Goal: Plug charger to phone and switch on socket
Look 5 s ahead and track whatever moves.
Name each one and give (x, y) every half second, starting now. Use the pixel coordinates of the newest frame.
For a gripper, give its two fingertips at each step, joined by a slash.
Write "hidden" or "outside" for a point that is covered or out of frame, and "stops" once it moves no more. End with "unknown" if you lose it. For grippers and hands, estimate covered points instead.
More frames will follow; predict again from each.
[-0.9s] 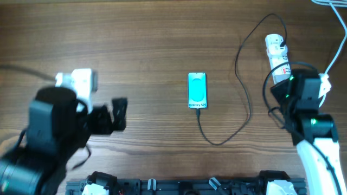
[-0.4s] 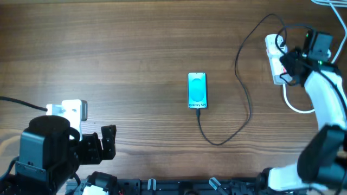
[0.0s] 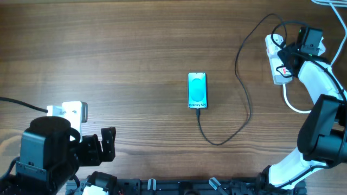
robot's left gripper: (76, 132)/(113, 131) (76, 132)/(113, 131) (76, 132)/(113, 131) (76, 132)/(113, 131) (76, 132)/(113, 131) (57, 166)/(95, 168) (64, 165)/(99, 163) (50, 187)/(85, 176) (47, 136)/(81, 126) (73, 102)/(102, 96) (85, 106)/(110, 100)
robot's right gripper: (290, 56)/(290, 57) (289, 56)/(289, 56) (287, 56)/(287, 56) (285, 56)/(285, 56) (276, 61)/(276, 61) (289, 57)/(289, 57) (246, 47)/(246, 47) (246, 53)/(246, 53) (246, 54)/(246, 55) stops

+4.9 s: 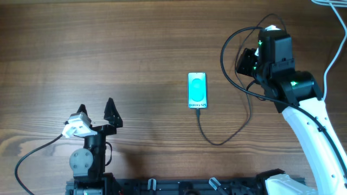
robot's left gripper: (83, 105)/(109, 99) (86, 107)/(111, 101) (86, 107)/(111, 101) (86, 107)/(111, 101) (86, 107)/(111, 101) (86, 107)/(111, 101) (86, 107)/(111, 101) (86, 107)/(111, 101) (91, 105)/(119, 102) stops
robot's right gripper: (247, 56)/(247, 56) (232, 54)/(261, 62) (233, 54)/(261, 62) (260, 79)/(293, 80) (266, 93)/(298, 94) (260, 95)/(288, 97) (257, 97)/(285, 100) stops

